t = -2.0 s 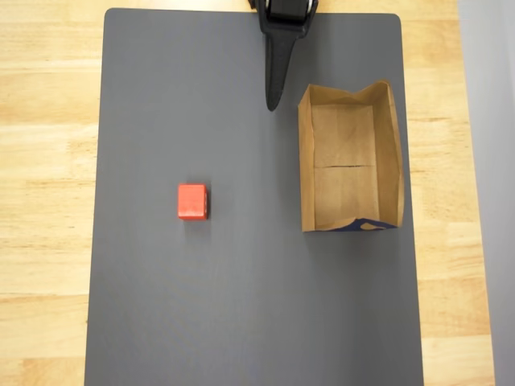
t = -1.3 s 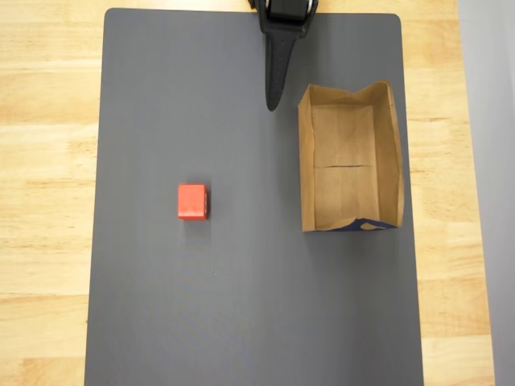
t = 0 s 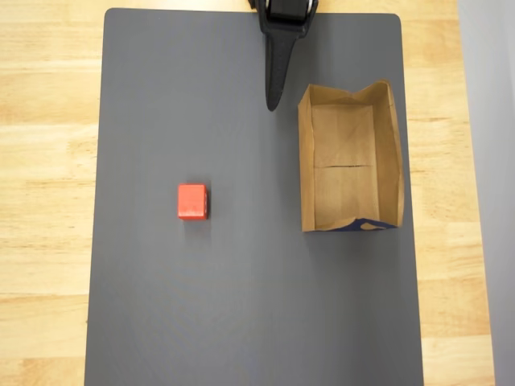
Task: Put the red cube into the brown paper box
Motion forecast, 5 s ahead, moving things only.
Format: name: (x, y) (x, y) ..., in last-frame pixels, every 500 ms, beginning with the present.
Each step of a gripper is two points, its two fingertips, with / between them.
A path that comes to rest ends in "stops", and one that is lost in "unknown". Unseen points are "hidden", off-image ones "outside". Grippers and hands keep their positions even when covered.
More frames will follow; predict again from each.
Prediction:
black robot gripper: (272, 110)/(270, 108) (272, 110)/(270, 108) (272, 110)/(270, 108) (263, 119)/(262, 115) (253, 129)/(254, 123) (242, 142)/(244, 132) (225, 171)/(227, 147) (209, 201)/(211, 162) (194, 226)/(196, 175) (183, 234)/(188, 180) (182, 234)/(187, 185)

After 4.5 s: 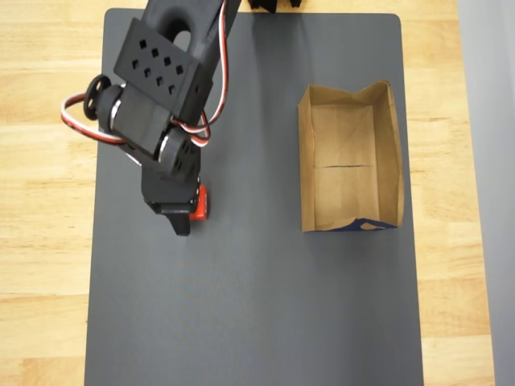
red cube: (192, 201) (189, 204) (186, 206) (224, 224) (291, 186) (325, 140) (338, 125) (346, 146) (360, 186) (369, 210) (369, 210)
black robot gripper: (183, 234)/(188, 180) (182, 234)/(187, 185) (180, 233)/(186, 190) (222, 244)/(221, 206) (298, 205)/(280, 166) (337, 158)/(311, 125) (350, 142)/(323, 113) (354, 149)/(324, 120) (358, 154)/(321, 126) (346, 152)/(311, 126) (311, 137)/(289, 121)

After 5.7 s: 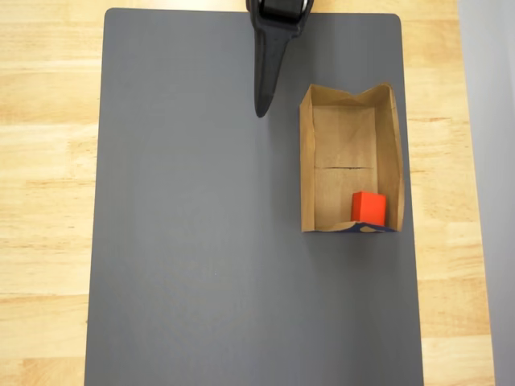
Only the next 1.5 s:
black robot gripper: (261, 117)/(259, 113) (264, 114)/(263, 111) (268, 112)/(267, 109) (271, 110)/(270, 108)

